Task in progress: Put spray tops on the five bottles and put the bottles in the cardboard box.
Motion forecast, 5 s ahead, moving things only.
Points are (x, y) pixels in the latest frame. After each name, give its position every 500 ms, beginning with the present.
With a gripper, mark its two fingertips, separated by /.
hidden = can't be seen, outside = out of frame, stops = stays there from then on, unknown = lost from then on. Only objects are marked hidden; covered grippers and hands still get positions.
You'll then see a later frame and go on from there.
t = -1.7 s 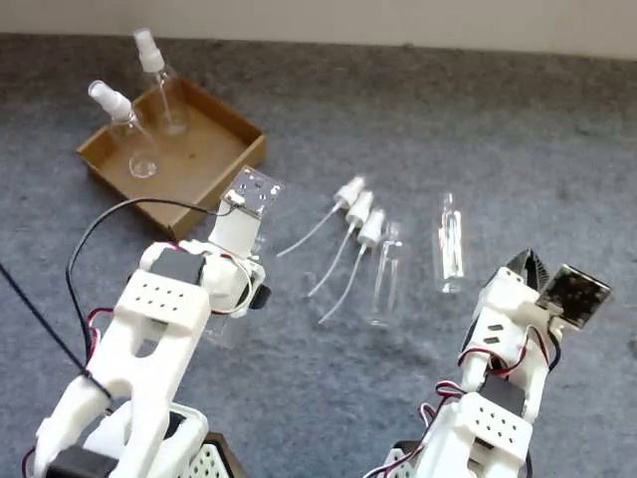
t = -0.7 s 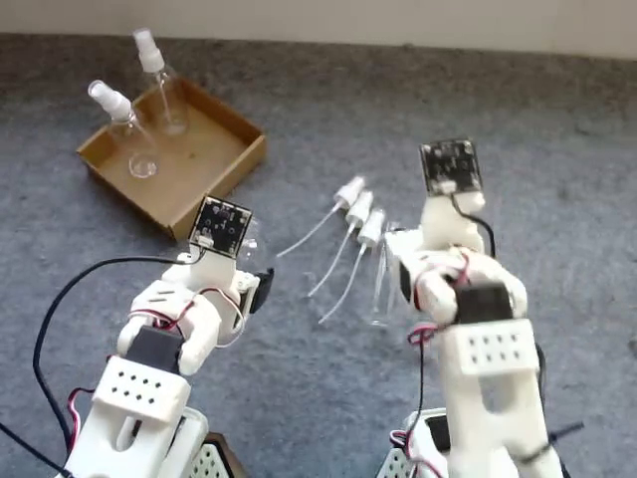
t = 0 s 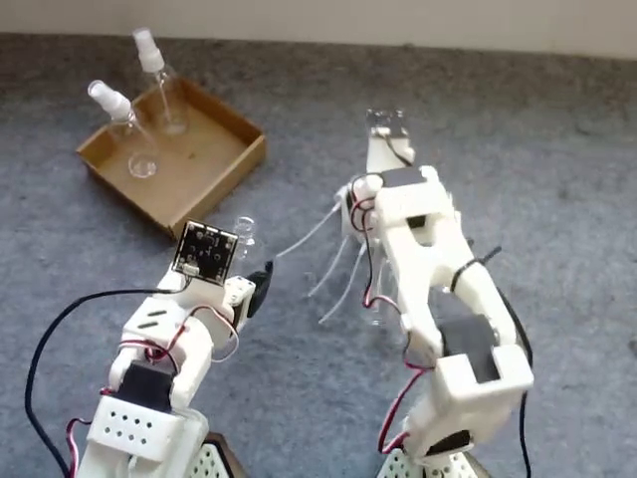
clear plastic bottle: (228, 274) (227, 271) (227, 271) (238, 276) (260, 288) (287, 305) (306, 315) (319, 322) (329, 327) stops
white spray top with tube: (357, 261) (364, 268) (369, 268) (371, 257) (382, 223) (402, 199) (417, 199) (426, 204) (430, 211) (407, 221) (398, 214)
left gripper: (217, 246)/(272, 261) (216, 243)/(272, 258) (216, 242)/(272, 257) (230, 247)/(284, 267) (255, 255)/(306, 282) (284, 271)/(331, 306) (302, 284)/(350, 322) (314, 293)/(363, 332) (322, 301)/(374, 340) stops
right gripper: (356, 229)/(392, 223) (359, 236)/(392, 230) (363, 240)/(387, 236) (362, 229)/(384, 226) (376, 191)/(398, 190) (397, 165)/(424, 166) (410, 165)/(443, 167) (420, 168)/(457, 172) (424, 173)/(465, 178) (401, 182)/(440, 186) (391, 174)/(432, 176)

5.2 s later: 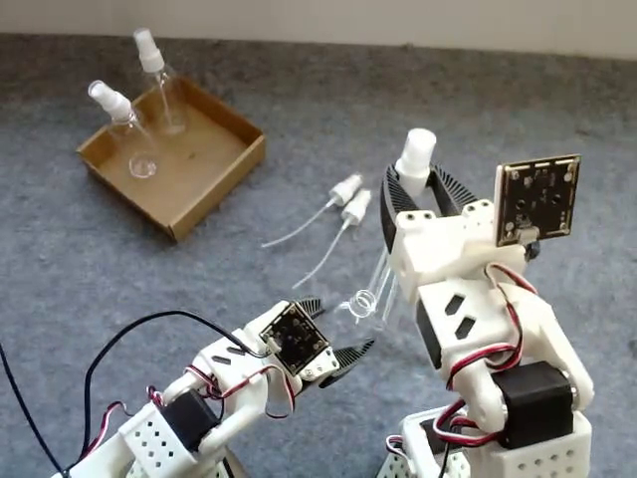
clear plastic bottle: (329, 327) (330, 326) (330, 324) (328, 315) (327, 314) (325, 312) (324, 312) (324, 312) (324, 311) (320, 308) (313, 301)
white spray top with tube: (399, 207) (394, 217) (386, 231) (364, 261) (360, 284) (350, 294) (350, 291) (349, 292) (349, 292) (342, 288) (328, 278)
left gripper: (322, 300)/(374, 340) (323, 300)/(375, 339) (323, 298)/(375, 338) (322, 290)/(371, 336) (321, 287)/(368, 336) (319, 284)/(363, 334) (317, 283)/(360, 333) (317, 283)/(360, 333) (317, 283)/(360, 332) (312, 280)/(359, 323) (300, 272)/(357, 302)
right gripper: (391, 166)/(434, 167) (387, 180)/(427, 181) (378, 200)/(416, 199) (352, 244)/(389, 238) (353, 275)/(405, 260) (344, 290)/(392, 272) (345, 293)/(392, 274) (346, 297)/(391, 278) (346, 297)/(387, 279) (347, 302)/(382, 286) (355, 316)/(385, 298)

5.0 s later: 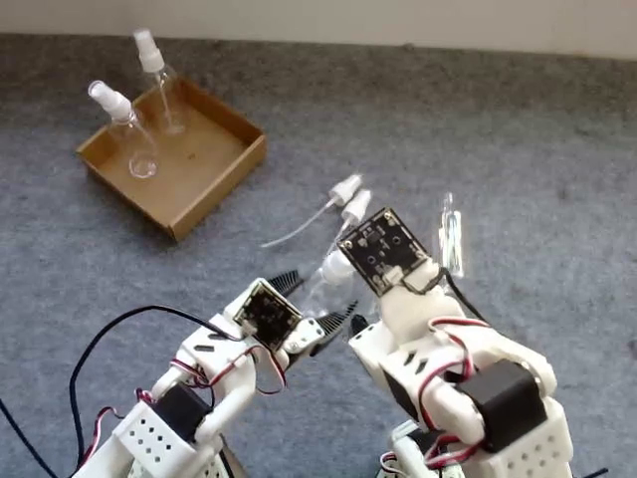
clear plastic bottle: (313, 301) (276, 272) (249, 243) (240, 218) (280, 218) (320, 218) (334, 218) (305, 194) (260, 154) (214, 114) (218, 116)
white spray top with tube: (328, 278) (287, 249) (255, 220) (241, 197) (283, 193) (324, 189) (332, 192) (298, 170) (253, 127) (209, 84) (214, 87)
left gripper: (300, 272)/(357, 302) (258, 251)/(318, 268) (224, 223)/(292, 231) (211, 198)/(285, 201) (253, 199)/(324, 207) (296, 201)/(363, 212) (307, 201)/(376, 213) (276, 177)/(343, 186) (233, 138)/(294, 142) (190, 99)/(244, 99) (194, 101)/(246, 101)
right gripper: (355, 316)/(385, 298) (344, 304)/(360, 296) (331, 294)/(340, 291) (320, 288)/(327, 285) (321, 281)/(328, 278) (323, 275)/(330, 272) (328, 266)/(335, 263) stops

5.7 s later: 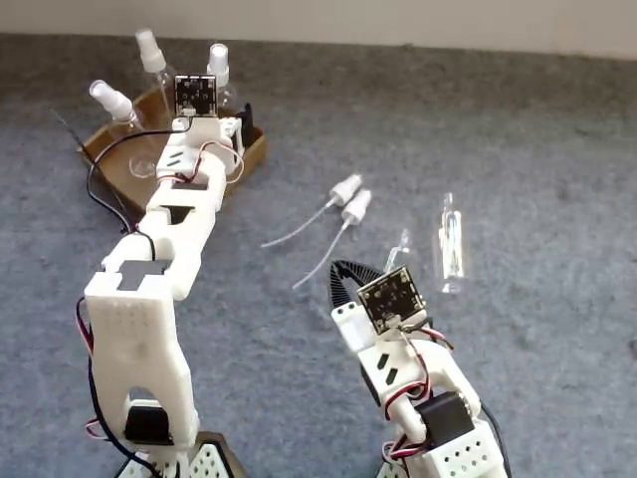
clear plastic bottle: (223, 119) (226, 129) stops
clear plastic bottle: (387, 283) (387, 283) (387, 283) (387, 283) (387, 283) (387, 283) (387, 283) (382, 278) (367, 268) (349, 230) (332, 209)
white spray top with tube: (221, 91) (223, 104) (223, 107) stops
left gripper: (200, 105)/(249, 104) (189, 108)/(258, 108) (183, 114)/(256, 117) (176, 131)/(249, 141) (212, 185)/(279, 208) (302, 240)/(359, 277) (354, 253)/(404, 292) (367, 254)/(409, 287) (357, 247)/(392, 276) (342, 206)/(378, 232) (323, 183)/(364, 207)
right gripper: (331, 263)/(338, 261) (331, 263)/(338, 261) (332, 262)/(339, 260) (360, 252)/(367, 251) (414, 236)/(421, 235) (460, 236)/(467, 236) (519, 253)/(526, 253) (518, 260)/(525, 261) (518, 261)/(525, 262) (517, 262)/(524, 262) (501, 265)/(515, 264)

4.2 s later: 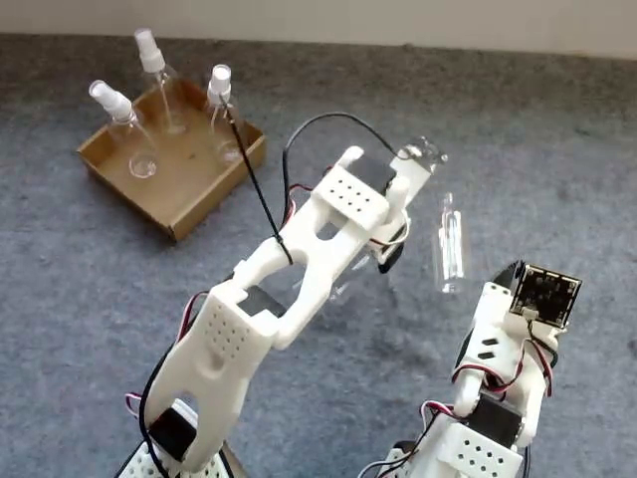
clear plastic bottle: (359, 263) (343, 208) (325, 221) (308, 251) (291, 271) (269, 267) (267, 267) (268, 268) (268, 269) (274, 275) (284, 285)
white spray top with tube: (337, 235) (337, 235) (337, 235) (337, 235) (337, 235) (337, 235) (337, 235) (337, 235) (349, 240) (371, 224) (393, 201)
left gripper: (352, 243)/(384, 271) (336, 181)/(374, 205) (314, 197)/(356, 222) (291, 233)/(335, 259) (275, 251)/(322, 277) (256, 240)/(311, 260) (252, 237)/(308, 257) (253, 239)/(308, 260) (253, 240)/(308, 261) (261, 246)/(313, 270) (274, 256)/(322, 287)
right gripper: (518, 261)/(525, 262) (516, 263)/(524, 263) (486, 266)/(507, 266) (450, 270)/(485, 269) (420, 272)/(471, 268) (388, 257)/(420, 252) (355, 224)/(385, 218) (343, 208)/(374, 203) (349, 213)/(373, 209) (370, 194)/(392, 193) (393, 168)/(415, 168)

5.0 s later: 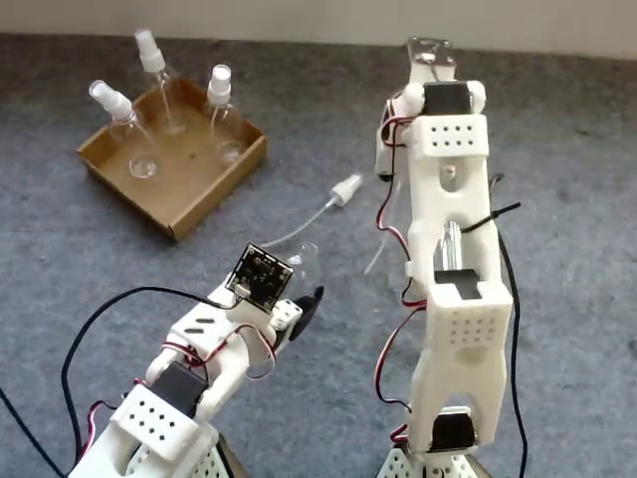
clear plastic bottle: (284, 285) (298, 303) (313, 318) (321, 327) (321, 327) (322, 325) (328, 306) (332, 304) (329, 297) (318, 285) (287, 256)
white spray top with tube: (393, 201) (413, 202) (430, 234) (425, 221) (418, 211) (397, 223) (379, 246) (367, 264) (353, 270) (334, 260) (300, 225)
left gripper: (274, 256)/(322, 287) (291, 273)/(337, 307) (310, 286)/(355, 326) (317, 293)/(362, 336) (317, 293)/(362, 336) (317, 292)/(364, 333) (315, 279)/(369, 310) (317, 281)/(366, 319) (313, 277)/(359, 317) (299, 265)/(348, 299) (267, 237)/(325, 254)
right gripper: (393, 168)/(415, 168) (414, 158)/(440, 161) (431, 186)/(463, 192) (420, 184)/(461, 191) (415, 175)/(455, 181) (392, 190)/(431, 193) (378, 218)/(417, 221) (366, 247)/(406, 244) (344, 274)/(402, 257) (335, 287)/(395, 265) (342, 275)/(369, 266)

